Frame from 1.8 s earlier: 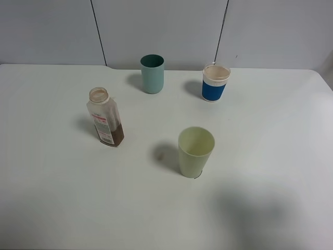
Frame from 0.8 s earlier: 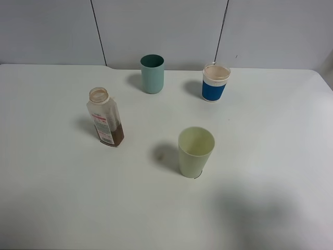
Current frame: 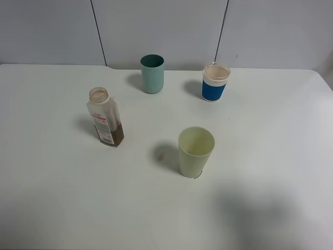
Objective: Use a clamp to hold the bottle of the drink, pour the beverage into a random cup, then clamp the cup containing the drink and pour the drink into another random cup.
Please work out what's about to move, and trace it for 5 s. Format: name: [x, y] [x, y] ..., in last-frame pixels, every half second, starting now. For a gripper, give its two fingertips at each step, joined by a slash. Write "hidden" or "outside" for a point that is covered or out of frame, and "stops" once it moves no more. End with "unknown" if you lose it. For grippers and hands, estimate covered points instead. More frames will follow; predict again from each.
black two-finger gripper: outside outside outside outside outside outside [42, 109]/[33, 95] [47, 90]/[39, 79] [48, 86]/[30, 75] [55, 117]/[31, 96] [69, 118]/[54, 94]

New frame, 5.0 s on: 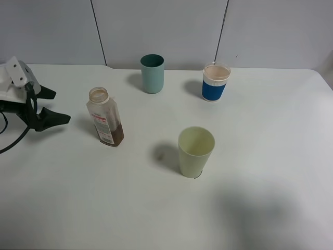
black two-finger gripper: [70, 118]/[56, 94] [81, 128]/[72, 99] [89, 132]/[82, 98] [97, 136]/[92, 97] [101, 138]/[96, 97] [103, 138]/[97, 97] [105, 135]/[101, 94] [111, 133]/[110, 97] [112, 131]/[112, 97] [113, 126]/[111, 99] [113, 121]/[110, 103]

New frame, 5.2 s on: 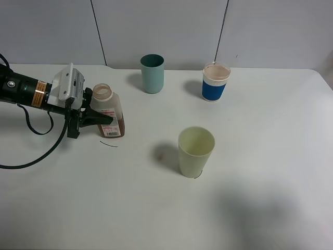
clear plastic drink bottle: [108, 111] [108, 111] [94, 94] [77, 78] [77, 85] [108, 96] [121, 100] [136, 113] [152, 122] stops
black two-finger gripper: [113, 120]/[110, 105] [113, 118]/[110, 104] [100, 100]/[94, 88] [86, 83]/[77, 74] [89, 95]/[78, 83] [123, 117]/[107, 95] [135, 123]/[114, 93] [147, 135]/[127, 100] [163, 142]/[144, 103] [162, 144]/[150, 105] [158, 142]/[152, 104]

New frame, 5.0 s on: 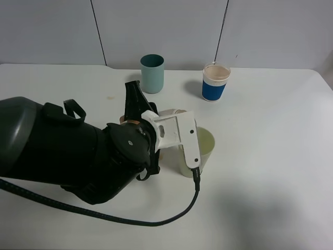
clear plastic drink bottle: [153, 121] [157, 114] [164, 106] [165, 101] [166, 99] [165, 97] [166, 94] [166, 93] [165, 90] [162, 87] [160, 84]
black two-finger gripper: [157, 142]/[152, 104] [157, 136]/[159, 99] [162, 128]/[168, 94] [162, 123]/[170, 91] [162, 121]/[172, 89] [161, 118]/[173, 87] [160, 116]/[175, 86] [160, 113]/[176, 85] [159, 111]/[175, 83] [157, 108]/[173, 80] [155, 105]/[172, 78]

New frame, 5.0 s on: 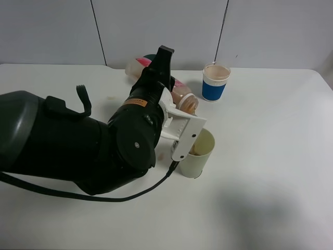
clear plastic drink bottle: [160, 84] [159, 82] [161, 80] [164, 77] [167, 75] [171, 71] [175, 65] [181, 62] [185, 68] [189, 77] [163, 84]
black two-finger gripper: [155, 105]/[172, 78] [154, 103]/[171, 77] [154, 100]/[174, 75] [155, 97]/[176, 74] [157, 94]/[180, 73] [160, 90]/[184, 71] [163, 85]/[189, 68] [169, 82]/[195, 64] [174, 88]/[195, 63] [182, 98]/[189, 64] [165, 104]/[153, 67]

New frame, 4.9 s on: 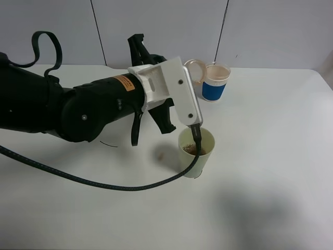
clear plastic drink bottle: [171, 82] [136, 90] [95, 91] [74, 103] [70, 107] [71, 109] stops
black two-finger gripper: [173, 102]/[162, 61] [141, 112]/[125, 86] [104, 110]/[92, 90] [84, 117]/[72, 100] [84, 120]/[66, 102] [88, 121]/[64, 104] [93, 123]/[61, 105] [91, 124]/[54, 113] [69, 121]/[26, 113] [27, 87]/[1, 80] outside

